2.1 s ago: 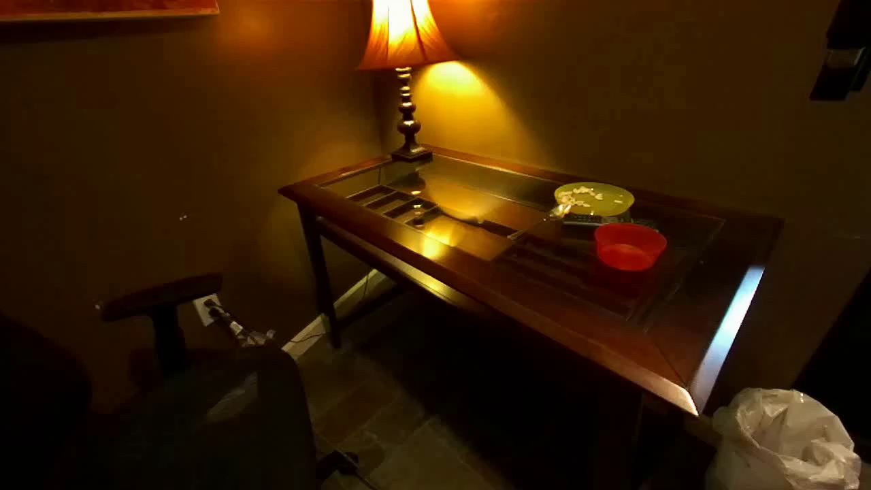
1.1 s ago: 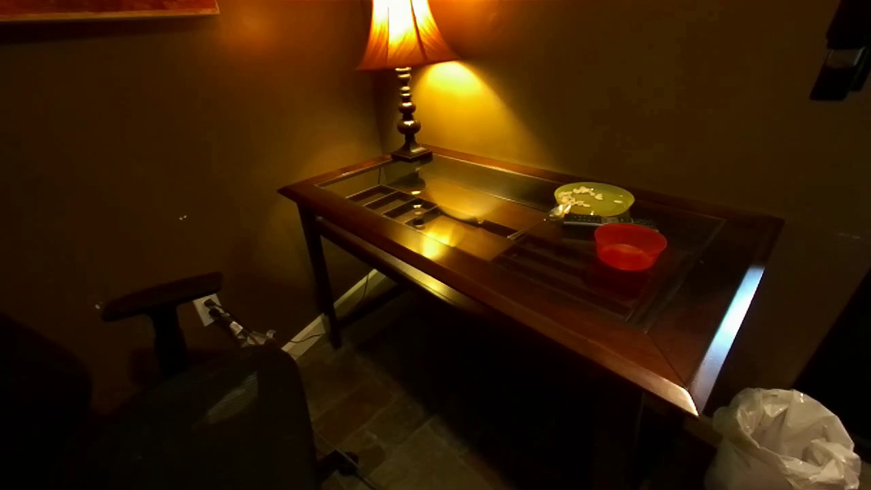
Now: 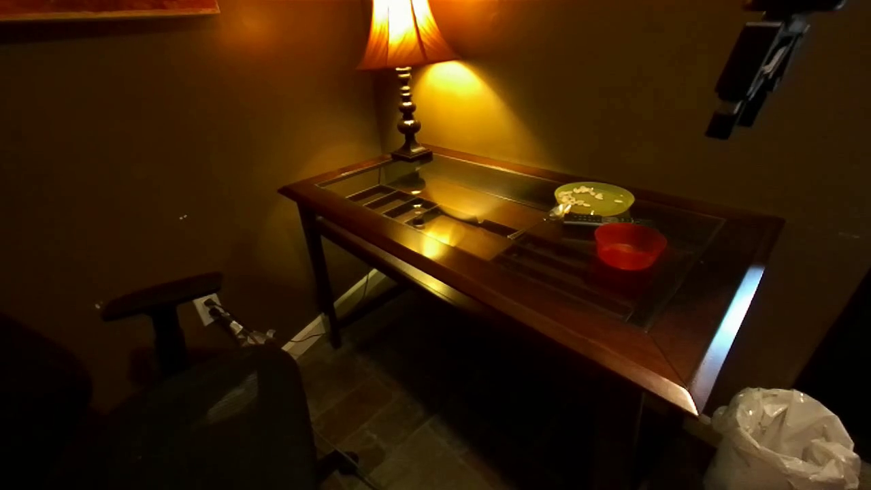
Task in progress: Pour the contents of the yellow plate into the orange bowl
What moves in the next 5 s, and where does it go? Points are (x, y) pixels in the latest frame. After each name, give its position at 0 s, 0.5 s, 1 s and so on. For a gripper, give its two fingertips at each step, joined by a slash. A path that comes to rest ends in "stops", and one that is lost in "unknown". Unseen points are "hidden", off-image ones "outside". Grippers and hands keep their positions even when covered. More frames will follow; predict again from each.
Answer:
gripper: (740, 125)/(717, 137) (664, 160)/(649, 178) (653, 163)/(636, 180) (645, 163)/(626, 180) (639, 170)/(621, 188) (620, 185)/(604, 205) (608, 188)/(595, 207) (600, 198)/(591, 213) (595, 209)/(590, 217) (591, 212)/(586, 221) (584, 215)/(584, 216)

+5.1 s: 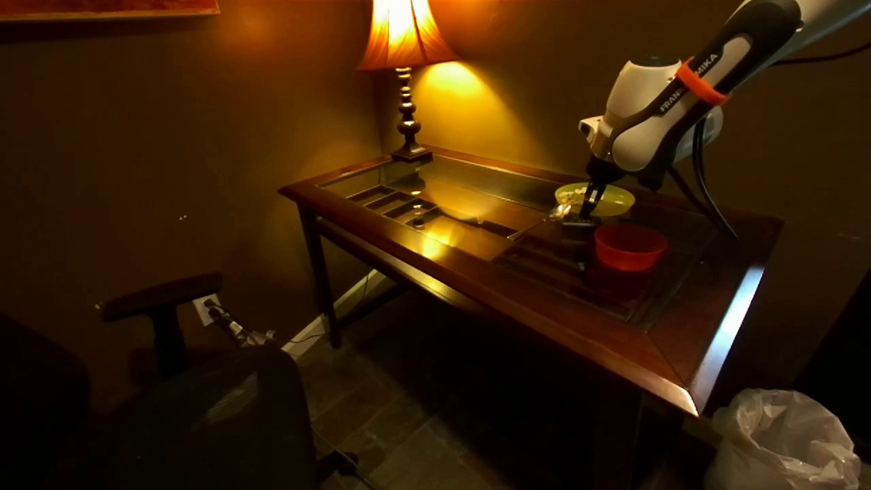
yellow plate: (595, 199) (600, 194) (614, 172) (634, 158) (669, 159) (704, 161) (706, 168) (696, 189) (684, 208) (679, 214) (675, 211)
small white food pieces: (584, 196) (589, 192) (600, 174) hidden hidden hidden hidden hidden hidden hidden hidden
gripper: (585, 215)/(584, 216) (591, 210)/(591, 211) (602, 185)/(602, 186) (617, 167)/(616, 168) (674, 152)/(673, 153) (694, 160)/(693, 161) (695, 166)/(695, 166) (685, 191)/(685, 192) (679, 209)/(679, 210) (676, 211)/(676, 211) (674, 204)/(674, 204)

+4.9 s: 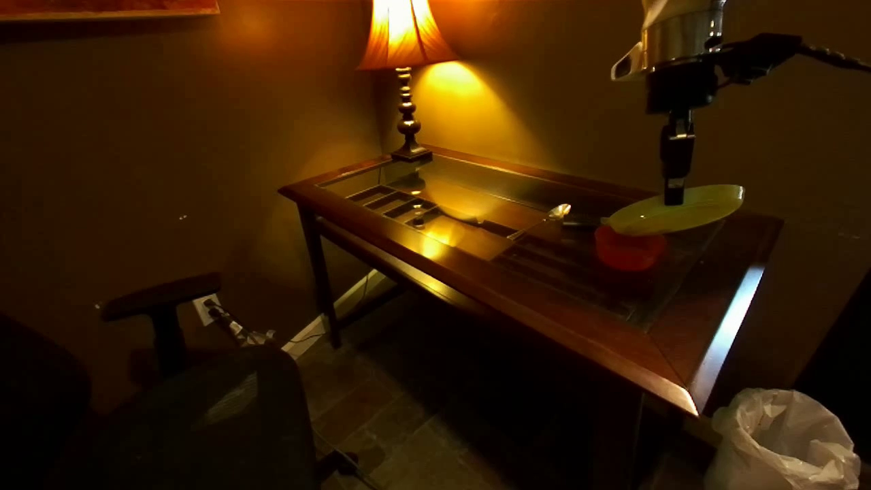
yellow plate: (676, 211) (671, 211) (666, 207) (659, 206) (658, 206) (660, 202) (658, 198) (654, 196) (650, 193) (646, 185) (639, 181)
gripper: (675, 205)/(676, 205) (673, 203)/(673, 203) (670, 195)/(671, 195) (662, 191)/(662, 190) (659, 188)/(659, 187) (660, 179)/(660, 178) (657, 170)/(657, 169) (646, 166)/(646, 165) (641, 160)/(640, 159) (630, 148)/(630, 147) (619, 143)/(618, 142)

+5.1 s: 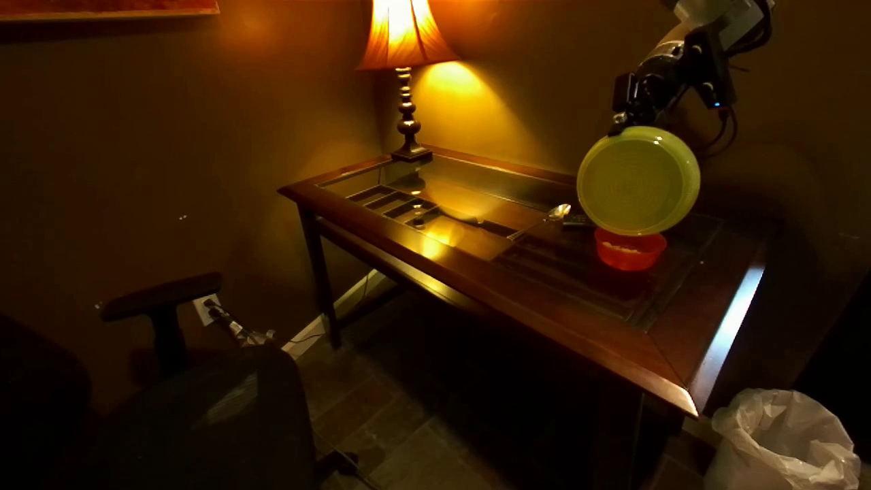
yellow plate: (638, 181) (633, 171) (635, 155) (636, 148) (637, 148) (638, 148) (613, 160) (522, 189) (499, 192) (473, 174) (472, 174)
gripper: (618, 143)/(617, 141) (615, 131)/(614, 129) (625, 98)/(624, 95) (604, 92)/(604, 90) (587, 55)/(586, 52) (618, 109)/(618, 107) (591, 132)/(590, 131) (504, 184)/(503, 185) (484, 202)/(484, 203) (457, 188)/(457, 189) (460, 177)/(460, 178)

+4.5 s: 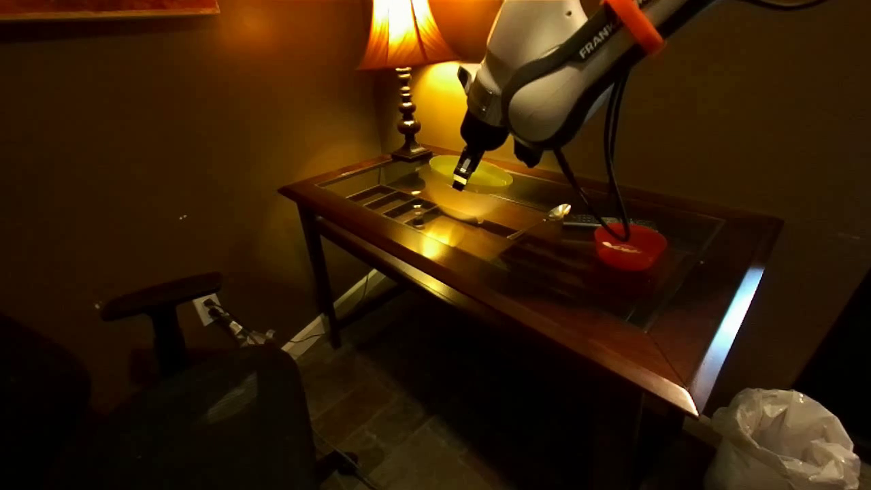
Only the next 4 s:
yellow plate: (471, 173) (472, 174) (473, 175) (482, 194) (492, 213) (492, 214) (491, 217) (487, 219) (485, 220)
gripper: (457, 188)/(457, 189) (460, 177)/(460, 178) (460, 194)/(459, 196) (467, 219)/(467, 221) (478, 230)/(478, 231) (480, 230)/(480, 231) (479, 235)/(479, 237) (476, 235)/(474, 240) (489, 214)/(483, 235)

